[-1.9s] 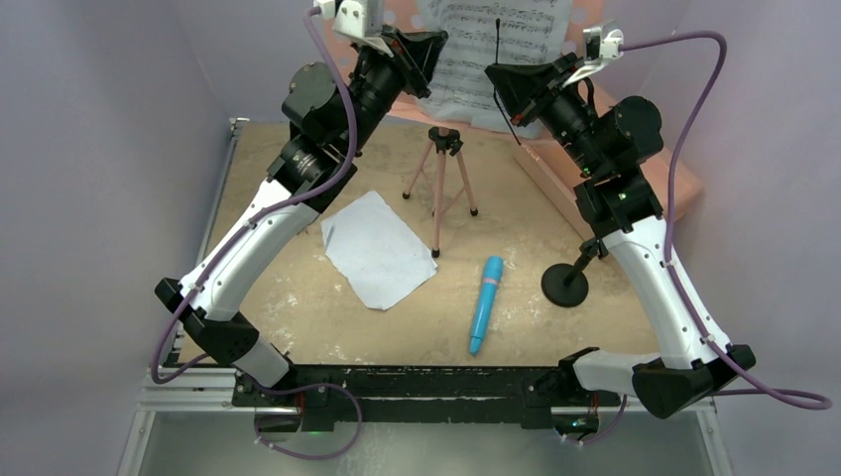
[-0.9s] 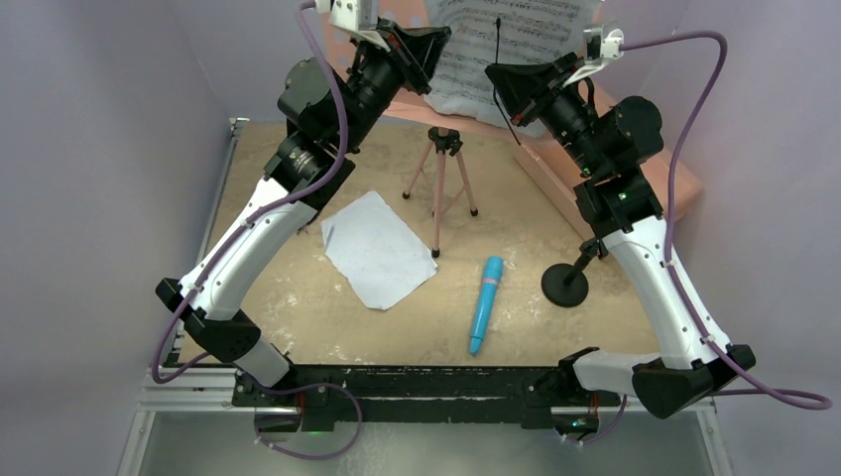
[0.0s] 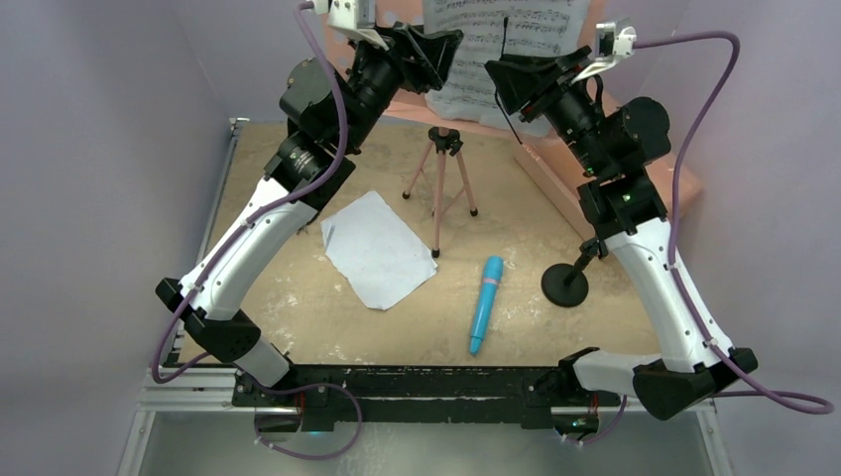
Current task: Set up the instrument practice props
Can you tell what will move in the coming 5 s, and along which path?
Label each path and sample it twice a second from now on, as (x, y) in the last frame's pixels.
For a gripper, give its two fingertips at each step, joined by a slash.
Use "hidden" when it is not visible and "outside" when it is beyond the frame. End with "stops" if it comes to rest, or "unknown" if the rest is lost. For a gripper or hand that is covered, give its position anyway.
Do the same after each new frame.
robot's left gripper: (429, 25)/(456, 30) (417, 25)/(453, 30) (402, 30)/(441, 37) (370, 94)/(406, 106) (354, 190)/(387, 190) (372, 243)/(407, 234) (369, 260)/(398, 243) (320, 255)/(343, 229) (302, 248)/(321, 232) (328, 241)/(339, 235) (335, 232)/(335, 232)
robot's right gripper: (489, 60)/(502, 54) (493, 58)/(518, 46) (500, 59)/(533, 40) (493, 117)/(524, 88) (488, 194)/(515, 156) (485, 235)/(514, 208) (479, 238)/(508, 220) (475, 238)/(504, 224) (471, 235)/(499, 224) (470, 231)/(499, 222) (470, 225)/(499, 216)

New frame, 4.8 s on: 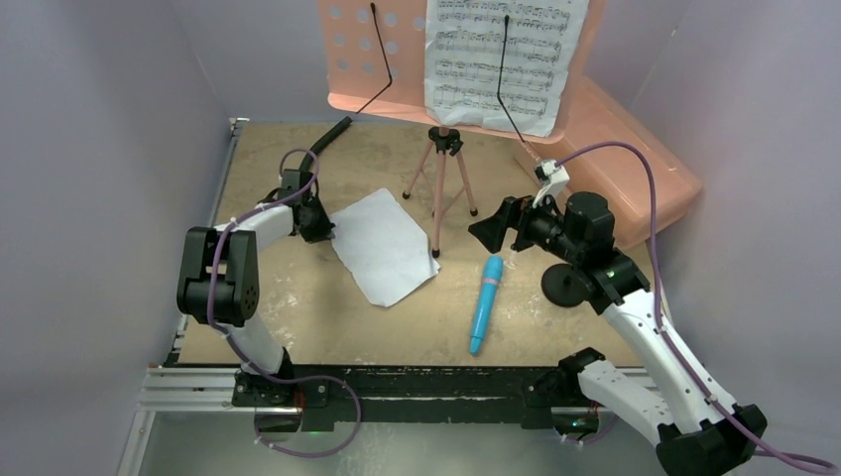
sheet music page: (382, 247) (373, 224) (306, 194) (303, 220) (342, 249) (384, 271) (417, 291) (422, 286) (427, 272) (434, 256) (445, 249)
robot's left gripper: (334, 236)/(334, 236) (326, 201)/(326, 201) (282, 174)/(282, 174) (300, 183)/(300, 183) (367, 217)/(367, 217) (419, 242)/(419, 242) (453, 253)/(453, 253) (457, 253)/(458, 253) (432, 242)/(463, 253) (381, 232)/(414, 229) (358, 230)/(389, 224)
robot's right gripper: (470, 225)/(499, 216) (471, 221)/(500, 210) (470, 217)/(498, 206) (469, 214)/(497, 205) (458, 220)/(484, 221) (446, 222)/(469, 228) (442, 232)/(461, 240) (446, 240)/(446, 240) (450, 243)/(450, 243) (465, 237)/(465, 237) (476, 235)/(476, 235)

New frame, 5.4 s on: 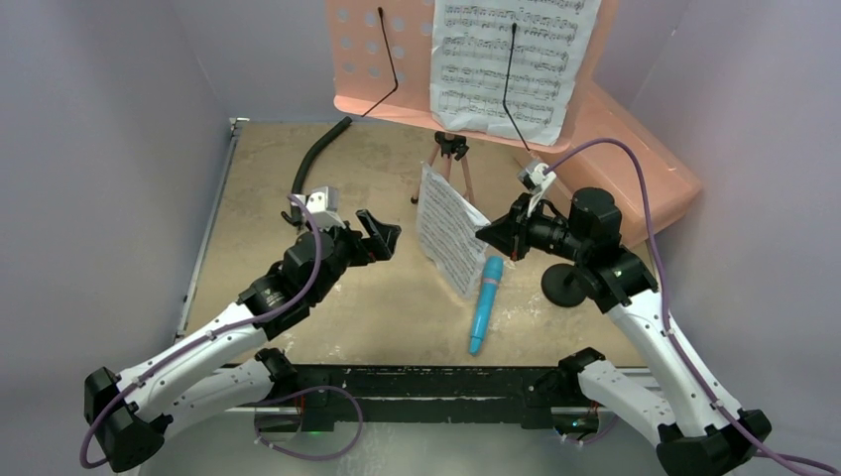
sheet music page: (451, 231) (451, 217) (453, 216) (445, 237) (445, 240) (441, 247) (431, 236) (425, 217) (420, 214) (413, 211) (408, 206)
robot's left gripper: (364, 231)/(397, 227) (369, 222)/(403, 222) (373, 212)/(407, 225) (389, 200)/(417, 234) (420, 226)/(431, 255) (431, 240)/(431, 240) (418, 238)/(418, 238) (411, 224)/(411, 224) (406, 225)/(406, 225) (393, 223)/(393, 223) (383, 223)/(383, 223)
robot's right gripper: (476, 231)/(476, 231) (486, 229)/(486, 229) (496, 239)/(496, 239) (493, 251)/(493, 251) (491, 251)/(491, 251) (488, 246)/(490, 242) (488, 247)/(515, 220) (480, 243)/(505, 220) (478, 249)/(500, 232) (471, 241)/(488, 226) (469, 241)/(482, 226)

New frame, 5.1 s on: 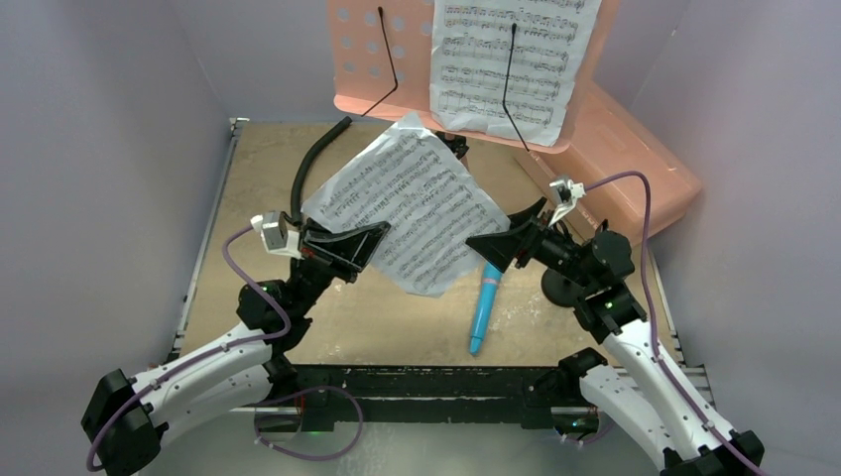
sheet music page: (407, 205) (412, 204) (433, 220) (455, 244) (456, 250) (456, 253) (456, 259) (454, 267) (446, 265) (430, 239) (426, 215)
robot's left gripper: (386, 222)/(386, 222) (390, 220)/(392, 224) (370, 211)/(402, 230) (369, 210)/(387, 250) (393, 189)/(395, 232) (468, 229)/(455, 268) (483, 237)/(477, 255) (478, 255)/(478, 255) (456, 272)/(456, 272) (413, 227)/(413, 227) (398, 213)/(398, 213)
robot's right gripper: (469, 240)/(480, 225) (474, 234)/(474, 234) (489, 229)/(489, 229) (496, 247)/(496, 247) (494, 250)/(494, 250) (493, 247)/(493, 247) (494, 247)/(494, 247) (491, 245)/(499, 230) (490, 239)/(516, 211) (491, 235)/(520, 215) (477, 229)/(499, 206)

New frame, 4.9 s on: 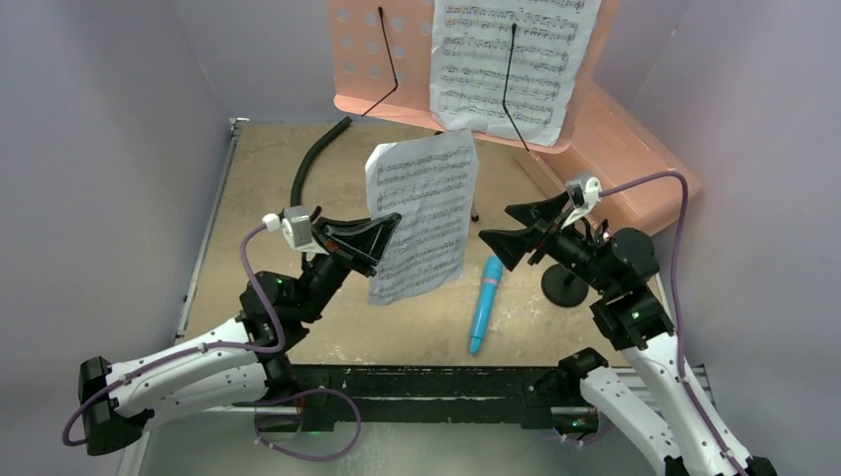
sheet music page: (420, 216) (440, 214) (444, 216) (447, 212) (455, 191) (479, 146) (490, 104) (492, 75) (488, 59) (486, 49) (485, 48)
robot's left gripper: (398, 214)/(398, 214) (410, 217)/(410, 217) (414, 217)/(414, 217) (405, 202)/(421, 221) (372, 215)/(402, 219) (350, 259)/(386, 255) (345, 254)/(381, 249) (301, 191)/(331, 172) (271, 79)/(298, 62) (319, 42)/(338, 37) (366, 44)/(379, 43)
robot's right gripper: (481, 231)/(504, 208) (465, 227)/(476, 203) (469, 223)/(471, 213) (469, 215)/(469, 215) (475, 203)/(475, 203) (498, 160)/(498, 160) (501, 128)/(501, 128) (513, 64)/(513, 64) (515, 40)/(515, 40) (508, 27)/(508, 27) (507, 28)/(507, 28)

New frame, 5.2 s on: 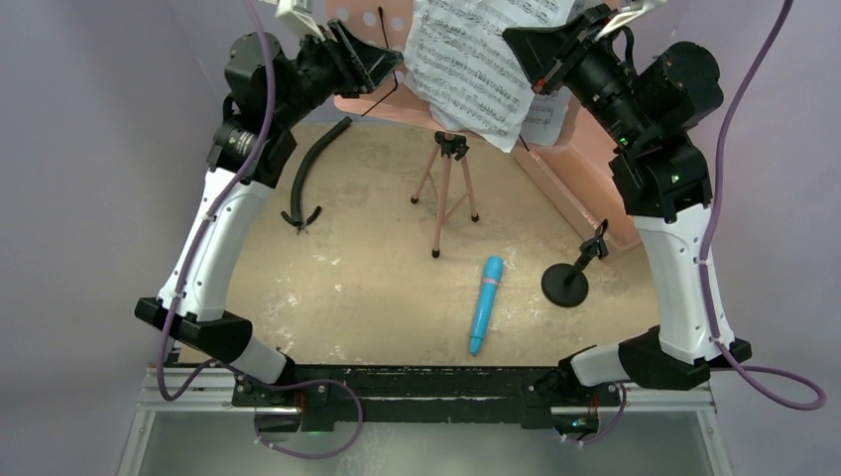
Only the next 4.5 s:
sheet music page: (485, 47) (479, 46) (471, 43) (462, 38) (461, 36) (465, 34) (467, 33) (464, 32) (448, 37) (418, 49)
robot's left gripper: (386, 55)/(397, 53) (398, 59)/(399, 59) (396, 62)/(396, 62) (400, 63)/(400, 63) (398, 64)/(398, 64) (392, 63)/(392, 63) (389, 63)/(389, 63) (401, 70)/(401, 70) (397, 66)/(397, 66) (390, 66)/(390, 66)
robot's right gripper: (508, 26)/(508, 26) (502, 25)/(502, 25) (496, 19)/(496, 19) (489, 11)/(489, 11) (487, 7)/(487, 7) (499, 2)/(499, 2) outside outside (486, 3)/(486, 3) (445, 21)/(445, 21)

